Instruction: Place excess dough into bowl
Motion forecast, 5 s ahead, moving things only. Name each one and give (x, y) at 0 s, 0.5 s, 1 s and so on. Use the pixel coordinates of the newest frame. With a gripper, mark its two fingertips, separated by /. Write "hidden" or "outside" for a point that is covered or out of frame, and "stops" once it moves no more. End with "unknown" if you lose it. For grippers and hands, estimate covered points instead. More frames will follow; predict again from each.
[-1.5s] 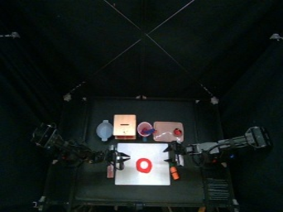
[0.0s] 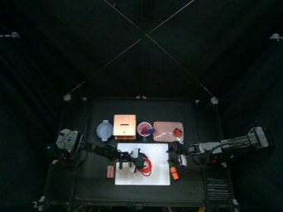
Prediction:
red dough ring: (144, 166) (144, 166) (144, 166) (144, 166) (144, 166) (144, 166) (145, 165) (147, 164) (149, 162) (152, 159) (153, 158)
robot's left gripper: (149, 157)/(147, 168) (150, 155)/(146, 164) (152, 157)/(147, 166) (152, 158)/(148, 166) (151, 159)/(146, 167) (150, 160)/(146, 167) (149, 161)/(146, 167) (152, 159)/(149, 166) (148, 158)/(145, 165) (151, 155)/(149, 163) (158, 151)/(155, 160)

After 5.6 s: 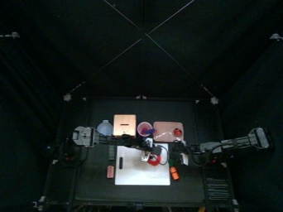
red dough ring: (153, 158) (153, 158) (153, 158) (153, 158) (153, 158) (153, 158) (153, 158) (151, 157) (146, 155) (138, 153) (126, 150)
robot's left gripper: (158, 149)/(155, 158) (153, 150)/(152, 159) (153, 148)/(152, 157) (153, 149)/(152, 158) (152, 149)/(151, 158) (152, 149)/(151, 158) (151, 150)/(151, 158) (151, 151)/(150, 158) (153, 152)/(151, 160) (141, 146)/(140, 154) (120, 128)/(120, 136)

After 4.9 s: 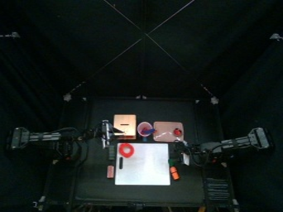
red dough ring: (126, 150) (124, 148) (124, 148) (124, 148) (124, 148) (124, 148) (124, 148) (125, 148) (130, 154) (128, 151) (118, 141)
robot's left gripper: (126, 134)/(126, 142) (112, 123)/(114, 130) (119, 137)/(119, 146) (126, 143)/(127, 153) (126, 148)/(127, 157) (128, 149)/(127, 159) (130, 149)/(129, 159) (129, 151)/(129, 159) (132, 155)/(131, 160) (125, 144)/(124, 150) (105, 122)/(107, 127)

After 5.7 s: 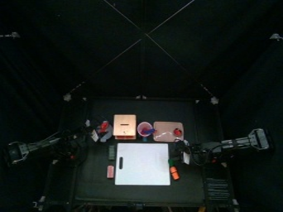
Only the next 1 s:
red dough ring: (104, 126) (103, 129) (102, 132)

